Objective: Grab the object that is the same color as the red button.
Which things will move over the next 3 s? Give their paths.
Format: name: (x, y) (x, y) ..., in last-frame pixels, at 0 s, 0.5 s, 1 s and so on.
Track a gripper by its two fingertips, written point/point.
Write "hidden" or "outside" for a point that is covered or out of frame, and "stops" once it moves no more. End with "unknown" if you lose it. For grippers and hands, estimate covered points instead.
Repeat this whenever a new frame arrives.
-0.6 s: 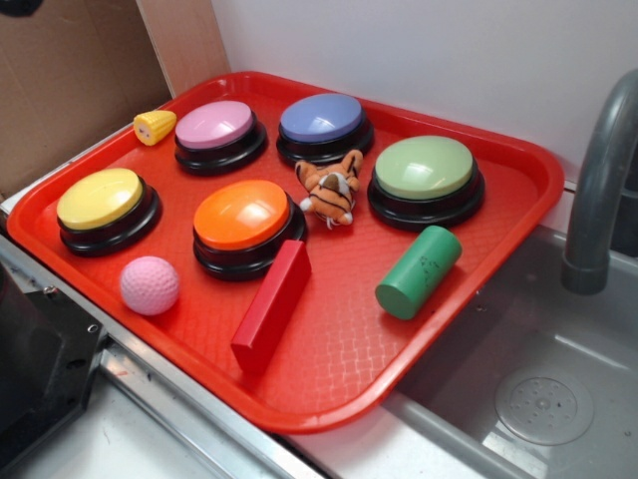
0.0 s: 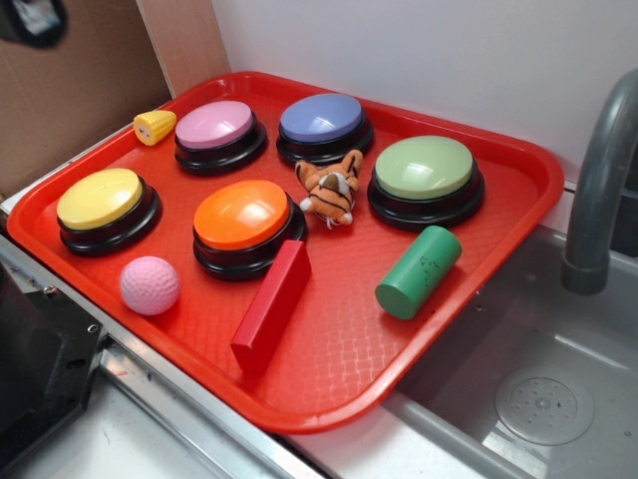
red rectangular block: (272, 305) (272, 305) (272, 305) (272, 305) (260, 259) (245, 202) (229, 145)
robot's right gripper: outside/(53, 37) (135, 142)/(206, 151) (240, 246)/(323, 258) (263, 303)/(347, 319) (267, 319)/(341, 332) (270, 293)/(312, 300) (241, 153)/(280, 157)

